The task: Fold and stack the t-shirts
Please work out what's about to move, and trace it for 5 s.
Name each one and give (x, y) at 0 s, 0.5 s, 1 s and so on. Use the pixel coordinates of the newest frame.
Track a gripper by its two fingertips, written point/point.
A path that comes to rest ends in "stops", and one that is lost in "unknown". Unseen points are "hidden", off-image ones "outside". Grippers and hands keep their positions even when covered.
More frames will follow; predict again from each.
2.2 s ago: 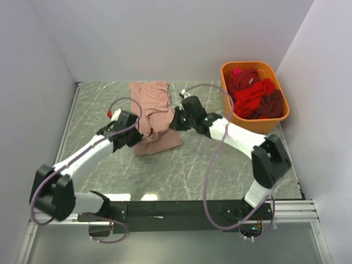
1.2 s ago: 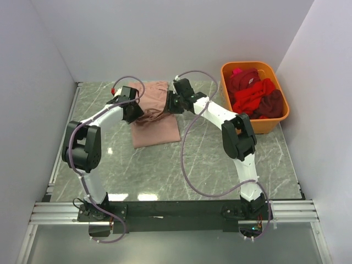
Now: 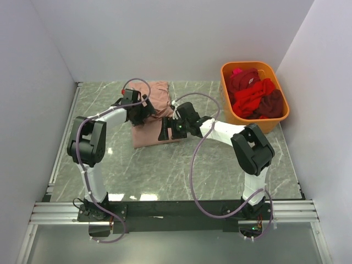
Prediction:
pink printed t-shirt: (154, 114) (154, 114) (154, 114) (154, 114) (154, 114) (154, 114) (154, 114) (154, 114) (154, 116) (156, 126) (158, 132)
robot's left gripper: (144, 122)/(157, 113) (137, 100)/(150, 92) (126, 127)/(139, 116) (123, 154)/(136, 142) (121, 154)/(135, 143) (121, 154)/(135, 143) (129, 149)/(139, 140) (136, 143)/(136, 143) (136, 143)/(136, 143) (139, 159)/(139, 159) (139, 158)/(139, 158)
robot's right gripper: (159, 139)/(171, 138) (161, 143)/(173, 142) (157, 134)/(169, 133) (148, 127)/(160, 126) (141, 118)/(153, 119) (143, 97)/(155, 100) (161, 110)/(174, 112) (171, 133)/(179, 134) (176, 139)/(179, 140) (183, 155)/(183, 155) (185, 146)/(185, 146)

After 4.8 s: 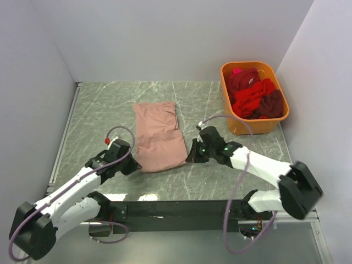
pink printed t-shirt: (158, 137) (158, 123) (158, 119) (157, 114) (158, 114) (158, 114) (158, 114) (155, 112) (145, 108) (117, 99) (100, 94)
robot's left gripper: (140, 166)/(140, 166) (135, 134)/(135, 134) (132, 110)/(132, 110) (134, 97)/(134, 97) (129, 102)/(141, 93) (127, 109)/(140, 100) (133, 120)/(144, 113) (143, 117)/(143, 117) (129, 108)/(129, 108) (103, 100)/(103, 100) (80, 97)/(81, 97)
robot's right gripper: (186, 160)/(186, 160) (183, 121)/(183, 121) (181, 104)/(181, 104) (179, 95)/(179, 95) (176, 95)/(184, 97) (175, 108)/(184, 110) (176, 118)/(184, 119) (176, 118)/(183, 119) (177, 108)/(186, 109) (186, 109)/(196, 110) (197, 118)/(207, 120)

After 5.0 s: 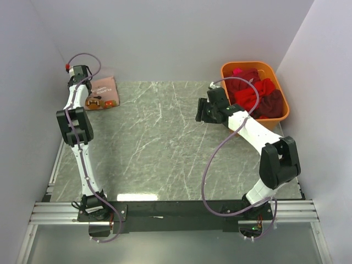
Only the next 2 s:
robot's left gripper: (80, 97)/(81, 97) (66, 89)/(82, 82) (93, 96)/(107, 87) (97, 108)/(110, 98) (87, 109)/(99, 99)

